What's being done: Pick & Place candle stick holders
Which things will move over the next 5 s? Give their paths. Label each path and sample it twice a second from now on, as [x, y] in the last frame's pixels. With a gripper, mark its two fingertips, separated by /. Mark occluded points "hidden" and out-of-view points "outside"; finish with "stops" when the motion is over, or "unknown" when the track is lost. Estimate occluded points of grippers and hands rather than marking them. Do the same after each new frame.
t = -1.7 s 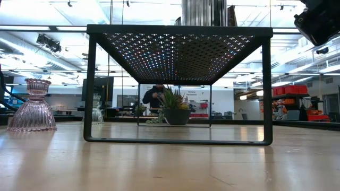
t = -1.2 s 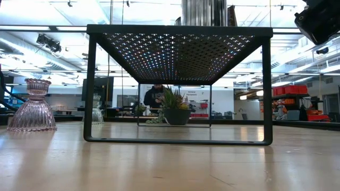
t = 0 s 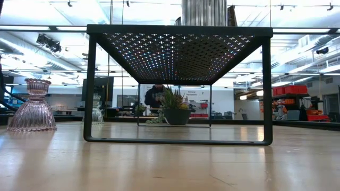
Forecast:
pink ribbed glass candlestick holder: hidden hidden hidden [160, 1] [159, 8] [160, 20] hidden hidden hidden hidden hidden
robot's right gripper: outside outside outside outside outside/[172, 5] [166, 1]/[170, 13] [162, 23]/[166, 33] [167, 29]/[171, 38] [167, 34]/[172, 42] [167, 36]/[171, 44] [168, 37]/[172, 46]

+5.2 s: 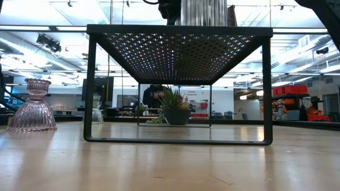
robot's left gripper: outside outside outside outside outside outside outside [112, 28]/[121, 19] [90, 62]/[101, 60] [90, 86]/[101, 84] [91, 99]/[103, 96]
robot's right gripper: [168, 37]/[172, 46] [167, 37]/[172, 46] [165, 35]/[170, 44] [162, 32]/[166, 43] [161, 32]/[165, 43] [154, 28]/[160, 42] [163, 6]/[168, 20] outside outside outside outside

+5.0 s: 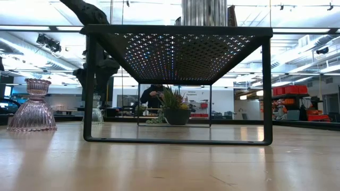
clear ribbed glass candlestick holder: [93, 110] [95, 110] [96, 110] [96, 110] [97, 110] [97, 110] [97, 110] [98, 110] [99, 110] [95, 109] [98, 80]
robot's left gripper: [91, 99]/[103, 96] [93, 101]/[104, 99] [95, 99]/[100, 98] [104, 75]/[105, 75] [96, 81]/[102, 79] [95, 87]/[103, 86] [88, 102]/[96, 102] [94, 103]/[102, 103] [98, 104]/[104, 104] [97, 103]/[101, 103] [92, 76]/[97, 72]

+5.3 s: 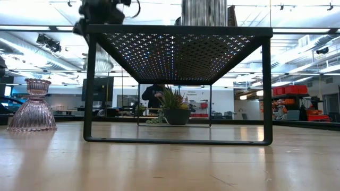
clear ribbed glass candlestick holder: [101, 58] [114, 45] [127, 31] [140, 17] [139, 26] [140, 32] [142, 32] [142, 32] [142, 32] [143, 33] [148, 35]
robot's left gripper: [94, 48]/[99, 41] outside [126, 2]/outside [133, 18]/[139, 5] [136, 29]/[142, 16] [145, 29]/[153, 13] [154, 28]/[162, 11] [141, 8]/outside [123, 3]/outside [132, 24]/[136, 13] [143, 29]/[148, 20]

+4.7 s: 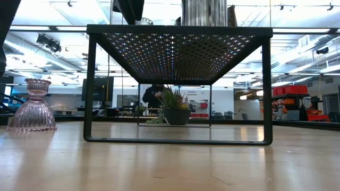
clear ribbed glass candlestick holder: [144, 33] [151, 37] stops
robot's left gripper: [135, 28]/[139, 19] [141, 29]/[146, 19] [135, 29]/[139, 20] [128, 23]/[132, 13] [92, 29]/[95, 22] [45, 57]/[47, 53] [36, 72]/[38, 68] [39, 73]/[41, 69] [43, 75]/[47, 70] [42, 75]/[46, 71] [29, 84]/[33, 82]

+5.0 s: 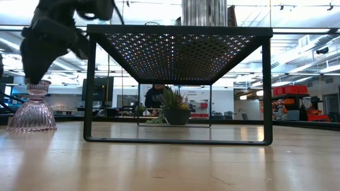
pink ribbed glass candlestick holder: [34, 107] [40, 107] [43, 107] [50, 76] [73, 22] [117, 3] [143, 10] [151, 16] [151, 18] [148, 18] [148, 19]
robot's left gripper: [29, 84]/[33, 82] [39, 91]/[44, 87] [41, 90]/[44, 88] [37, 73]/[40, 66] [68, 6]/outside outside outside [138, 9]/outside [142, 10]/outside [141, 9]/outside [146, 11]/outside

